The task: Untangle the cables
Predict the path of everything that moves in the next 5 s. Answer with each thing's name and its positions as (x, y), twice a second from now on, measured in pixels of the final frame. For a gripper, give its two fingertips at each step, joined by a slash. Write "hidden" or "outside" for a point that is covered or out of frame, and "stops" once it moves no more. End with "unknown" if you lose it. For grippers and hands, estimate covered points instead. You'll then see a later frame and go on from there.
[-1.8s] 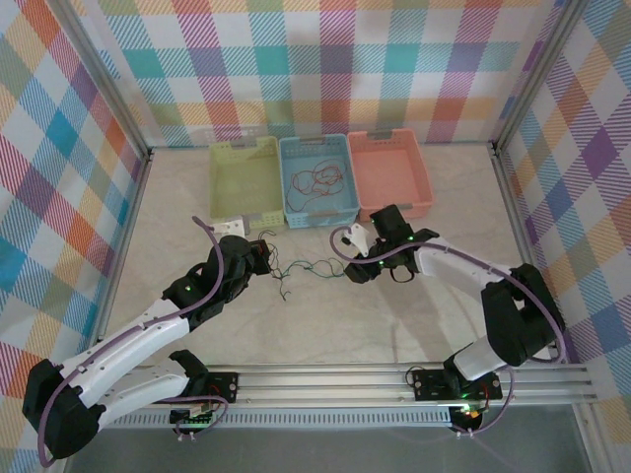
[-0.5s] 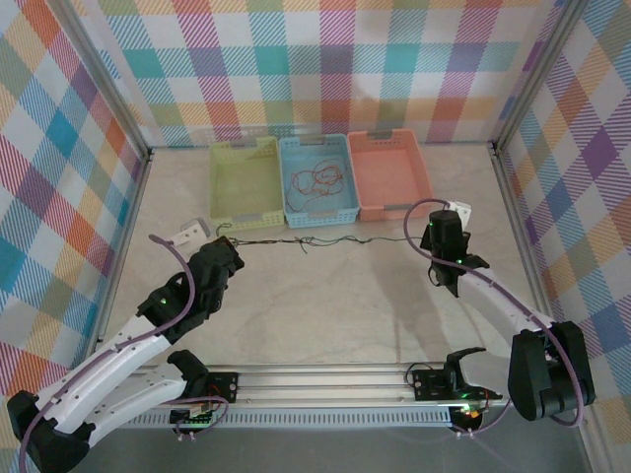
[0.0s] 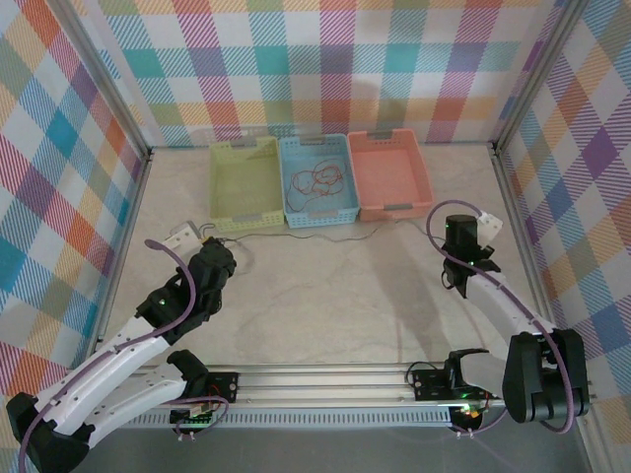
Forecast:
green cable: (394, 230) (441, 217) (402, 202) (381, 189) (384, 178) stops
black cable: (254, 237) (260, 259) (272, 264) (279, 267) (279, 267) (279, 267) (279, 267) (296, 269) (301, 269) (300, 268) (304, 252)
black cable: (215, 239) (220, 245) (230, 253) (236, 258) (237, 259) (238, 260) (242, 260) (257, 257) (263, 256) stops
robot's left gripper: (207, 239)/(207, 239) (213, 242)/(213, 242) (226, 241)/(227, 241) (230, 243)/(230, 243) (233, 244)/(233, 244) (234, 245)/(234, 245) (238, 245)/(238, 244) (252, 242)/(253, 242) stops
robot's right gripper: (471, 239)/(472, 240) (472, 240)/(473, 241) (435, 219)/(436, 219) (429, 198)/(429, 198) (419, 187)/(420, 187) (412, 186)/(412, 186) (411, 179)/(426, 180) (367, 201)/(379, 200) (312, 262)/(321, 251) (313, 265)/(317, 259) (331, 244)/(332, 243)

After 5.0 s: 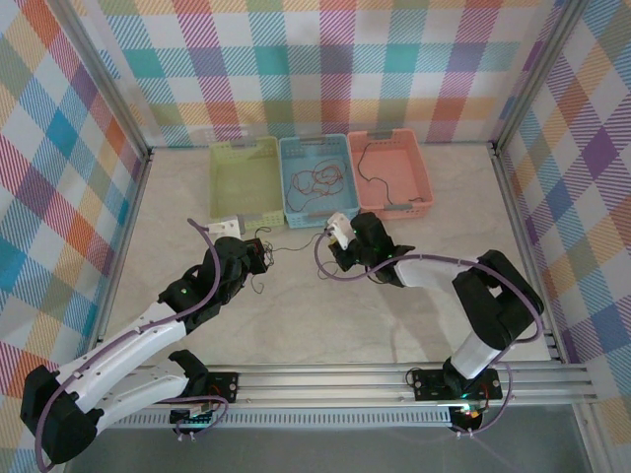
black cable: (304, 252) (310, 249) (324, 245) (329, 243) (333, 240) (334, 247) (329, 260) (327, 261) (311, 243) (295, 222) (301, 228)
black cable: (264, 255) (270, 291) stops
robot's left gripper: (256, 240)/(257, 240) (247, 243)/(271, 239) (260, 246)/(285, 242) (269, 254)/(291, 251) (286, 259)/(308, 258) (300, 241)/(321, 240) (293, 243)/(316, 243) (301, 250)/(301, 250) (287, 236)/(288, 236) (270, 217)/(271, 216) (277, 219)/(278, 219)
robot's right gripper: (331, 244)/(332, 243) (340, 236)/(341, 236) (356, 227)/(357, 227) (373, 222)/(374, 222) (362, 222)/(363, 222) (352, 228)/(353, 228) (342, 235)/(342, 234) (341, 235)/(341, 234) (340, 235)/(351, 225) (343, 235)/(354, 225) (314, 253)/(322, 239)

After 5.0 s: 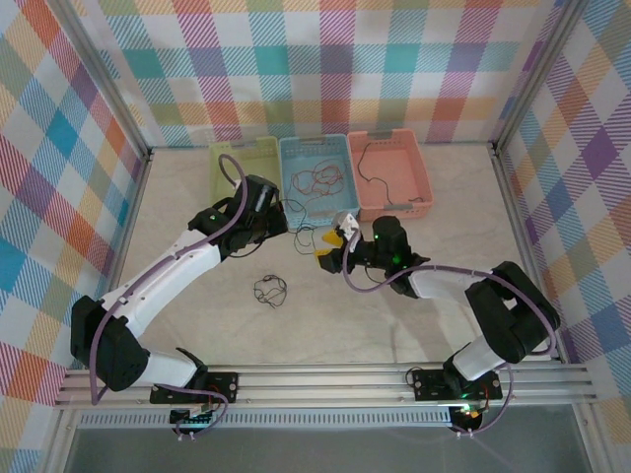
black cable: (301, 228) (302, 223) (303, 224) (301, 221) (274, 204) (257, 175) (245, 159) (247, 175) (243, 192) stops
robot's left gripper: (277, 219)/(278, 219) (283, 221)/(284, 221) (282, 227)/(283, 227) (269, 226)/(270, 226) (250, 208)/(251, 208) (212, 168)/(213, 167) (199, 151)/(199, 150) (220, 159)/(220, 159) (219, 192)/(238, 174) (240, 247)/(260, 234) (255, 288)/(274, 281)
robot's right gripper: (314, 253)/(323, 239) (312, 246)/(321, 237) (333, 230)/(334, 229) (364, 215)/(369, 214) (375, 220)/(389, 219) (376, 222)/(399, 222) (374, 223)/(396, 222) (372, 223)/(394, 223) (370, 224)/(391, 223) (364, 224)/(384, 223) (363, 225)/(383, 223)

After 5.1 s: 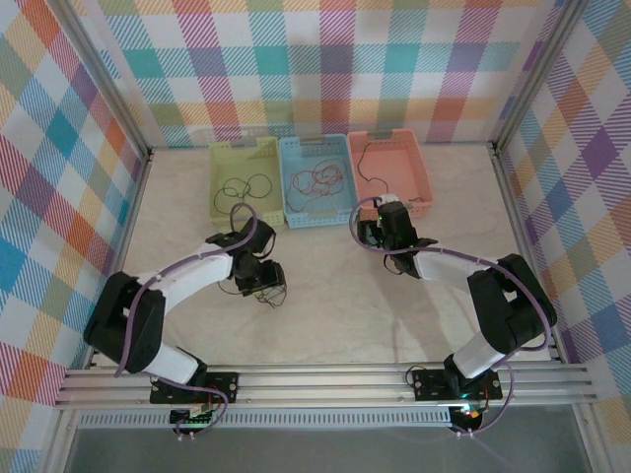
black cable: (270, 291) (272, 292) (285, 282) (308, 260) (310, 262) (305, 265) (303, 267) (306, 265) (318, 258) (330, 251) (329, 248)
robot's left gripper: (260, 289)/(279, 284) (277, 293)/(278, 292) (296, 275)/(297, 275) (311, 253)/(312, 253) (313, 255)/(314, 255) (309, 258)/(309, 258) (307, 250)/(307, 250) (308, 250)/(308, 250) (320, 254)/(321, 254) (316, 256)/(317, 256) (308, 256)/(308, 256)
robot's right gripper: (363, 225)/(383, 223) (363, 225)/(383, 223) (361, 225)/(381, 223) (331, 235)/(346, 226) (314, 248)/(324, 236) (308, 253)/(315, 244) (306, 264)/(312, 255) (306, 263)/(314, 253) (313, 251)/(324, 241) (343, 231)/(359, 225) (369, 226)/(386, 225)

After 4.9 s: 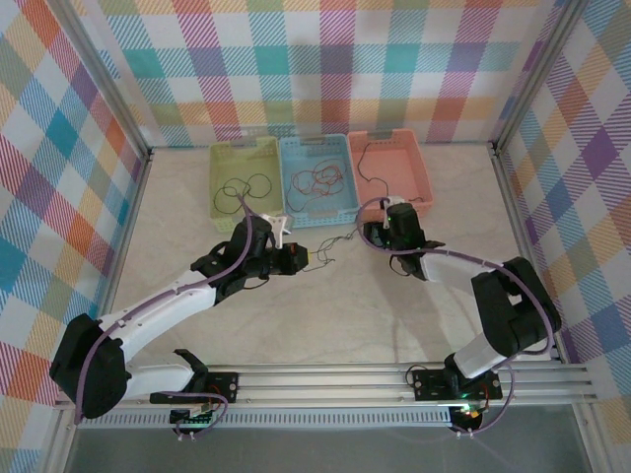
black cable: (330, 248) (324, 248) (296, 259) (304, 262) (309, 267) (318, 257) (327, 241) (356, 241) (385, 245) (389, 252) (393, 256)
robot's left gripper: (309, 256)/(309, 256) (304, 253)/(304, 253) (289, 245)/(289, 245) (294, 251)/(295, 251) (305, 255)/(305, 255) (317, 260)/(318, 260) (323, 265)/(324, 265) (311, 258)/(311, 259) (283, 246)/(284, 246) (294, 256)/(295, 256) (296, 257)/(296, 257)
robot's right gripper: (368, 227)/(385, 225) (376, 224)/(396, 225) (397, 224)/(416, 231) (343, 231)/(357, 224) (310, 266)/(318, 246) (309, 256)/(320, 238) (329, 230)/(343, 220) (356, 221)/(373, 218) (382, 222)/(398, 224) (374, 221)/(390, 223) (380, 228)/(396, 231)

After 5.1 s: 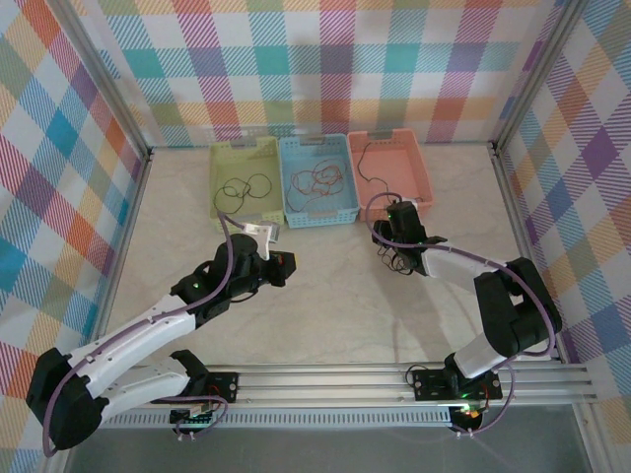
black cable: (394, 256) (396, 255) (397, 256) (394, 252) (387, 243) (359, 248) (340, 256) (355, 249) (348, 267) (333, 248) (328, 256)
robot's left gripper: (296, 257)/(296, 257) (295, 257)/(296, 257) (294, 255)/(295, 255) (294, 255)/(294, 255) (294, 255)/(295, 255) (294, 253)/(311, 258) (325, 248)/(343, 259) (333, 235)/(352, 245) (337, 223)/(350, 231) (330, 211)/(339, 215) (319, 206)/(328, 209)
robot's right gripper: (379, 228)/(396, 231) (378, 222)/(395, 228) (377, 250)/(393, 254) (378, 258)/(392, 259) (378, 243)/(379, 243) (359, 204)/(359, 204) (347, 205)/(348, 205) (346, 211)/(346, 211) (346, 218)/(347, 219) (350, 225)/(350, 225) (355, 236)/(355, 236)

